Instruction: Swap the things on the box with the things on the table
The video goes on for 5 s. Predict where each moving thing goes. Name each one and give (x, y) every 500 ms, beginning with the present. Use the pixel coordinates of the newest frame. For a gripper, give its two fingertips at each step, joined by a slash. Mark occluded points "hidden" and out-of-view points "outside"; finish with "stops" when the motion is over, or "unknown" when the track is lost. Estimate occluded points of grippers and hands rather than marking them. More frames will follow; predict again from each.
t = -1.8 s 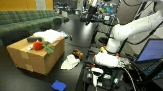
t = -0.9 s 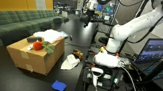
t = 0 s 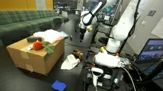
brown plush animal: (78, 55) (78, 55) (78, 55) (78, 55) (77, 55) (77, 54) (77, 53) (77, 53) (79, 49) (76, 44) (73, 39)
gripper: (82, 39)/(81, 42) (83, 46)/(82, 48) (81, 48)/(81, 51) (79, 51)/(80, 54) (80, 54)/(79, 57) (78, 52)/(77, 55) (77, 53)/(77, 54) (77, 52)/(77, 53) (80, 49)/(80, 50) (77, 45)/(77, 45) (75, 40)/(75, 40)

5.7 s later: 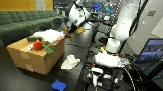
brown plush animal: (68, 34) (64, 32) (64, 28) (58, 23) (53, 20) (49, 20) (44, 19) (47, 27) (50, 35) stops
gripper: (69, 34)/(68, 34) (65, 32)/(65, 32) (65, 28)/(65, 29) (60, 22)/(60, 23) (53, 25)/(53, 26) (50, 20)/(50, 20) (46, 19)/(45, 19) (47, 25)/(47, 26) (49, 24)/(47, 28) (52, 21)/(49, 26) (59, 24)/(56, 29)

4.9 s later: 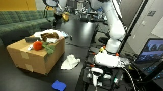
white plastic bag: (49, 36) (49, 36) (49, 36) (49, 36) (49, 36) (49, 36) (49, 36) (49, 36) (49, 36) (49, 36) (46, 35)
gripper: (57, 23)/(55, 27) (62, 28)/(59, 32) (61, 30)/(58, 34) (62, 34)/(59, 37) (65, 38)/(63, 41) (64, 33)/(63, 38) (60, 29)/(60, 33) (59, 30)/(58, 35) (60, 36)/(60, 41) (60, 36)/(60, 41) (59, 33)/(59, 35)

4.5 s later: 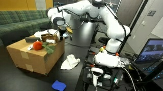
brown plush animal: (50, 38) (49, 36) (49, 36) (50, 34) (53, 36) (55, 39) stops
white plastic bag: (49, 36) (46, 35) (45, 34) (46, 33) (48, 28) (50, 22) (52, 21) (56, 20) (67, 22) (74, 28) (74, 35)
gripper: (60, 37)/(60, 41) (59, 33)/(59, 35) (59, 34)/(59, 34) (58, 30)/(58, 30) (57, 20)/(57, 20) (51, 9)/(51, 9) (50, 6)/(50, 6) (60, 7)/(60, 7) (71, 10)/(71, 10) (76, 20)/(76, 20) (77, 33)/(77, 33)

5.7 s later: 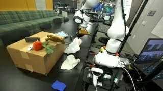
white plastic bag: (74, 47) (77, 51) stops
gripper: (79, 39)/(78, 39) (81, 38)/(77, 38) (77, 42)/(72, 43) (74, 49)/(69, 50) (77, 49)/(73, 52) (74, 52)/(71, 56) (74, 55)/(72, 60) (74, 58)/(72, 62) (73, 57)/(70, 61) (73, 59)/(70, 64) (73, 61)/(71, 65)

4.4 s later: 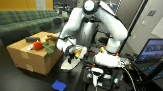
white cloth: (70, 63) (70, 63) (71, 63) (71, 63) (73, 61) (71, 53) (64, 43) (59, 40) (56, 38) (55, 37) (46, 27)
gripper: (73, 59)/(70, 63) (73, 61)/(71, 65) (72, 62)/(71, 63) (73, 61)/(72, 62) (76, 58)/(76, 59) (72, 50)/(72, 51) (65, 38)/(64, 38) (59, 36)/(58, 36) (57, 34)/(56, 34) (56, 33)/(54, 33) (48, 22)/(46, 22)

